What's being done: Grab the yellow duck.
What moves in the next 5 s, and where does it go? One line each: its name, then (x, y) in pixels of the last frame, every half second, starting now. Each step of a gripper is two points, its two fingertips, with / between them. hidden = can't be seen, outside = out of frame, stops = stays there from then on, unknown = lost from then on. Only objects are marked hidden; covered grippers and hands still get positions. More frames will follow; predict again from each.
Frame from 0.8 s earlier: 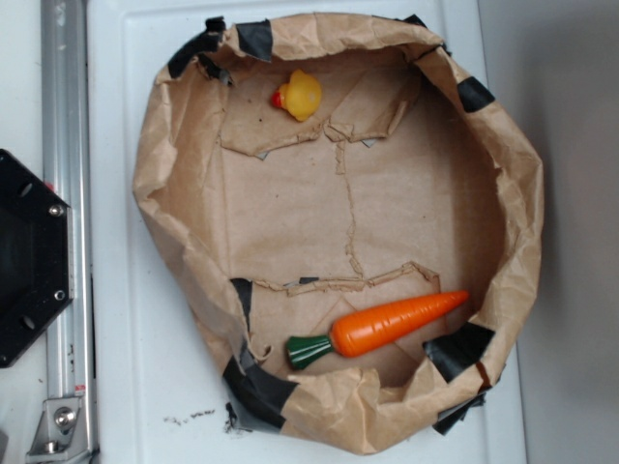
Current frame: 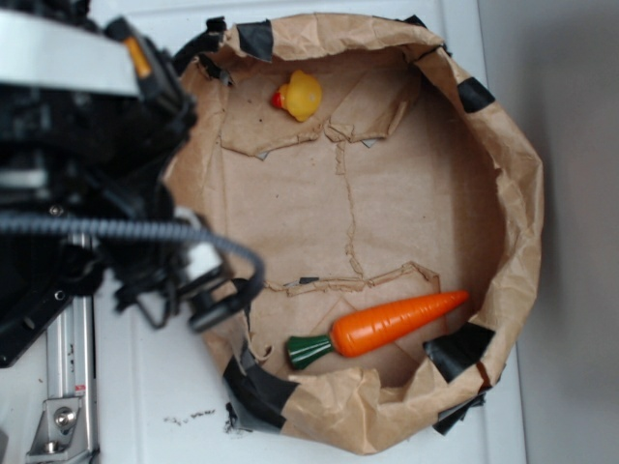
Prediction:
black robot gripper: (135, 130)/(192, 253) (176, 116)/(263, 194) (216, 101)/(335, 136) (232, 95)/(364, 112) (215, 99)/(350, 114) (218, 123)/(354, 137) (221, 129)/(353, 143) (224, 110)/(349, 127) (233, 104)/(351, 123) (240, 99)/(353, 120) (253, 89)/(360, 112)

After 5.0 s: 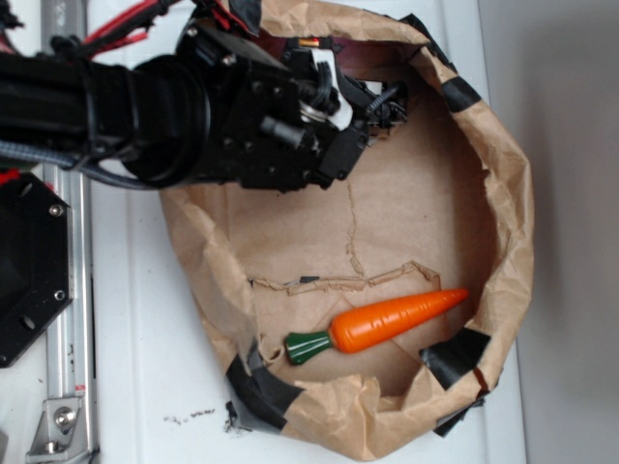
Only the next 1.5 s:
black robot gripper: (253, 89)/(360, 112) (256, 86)/(350, 111) (271, 92)/(339, 123) (285, 98)/(329, 136)

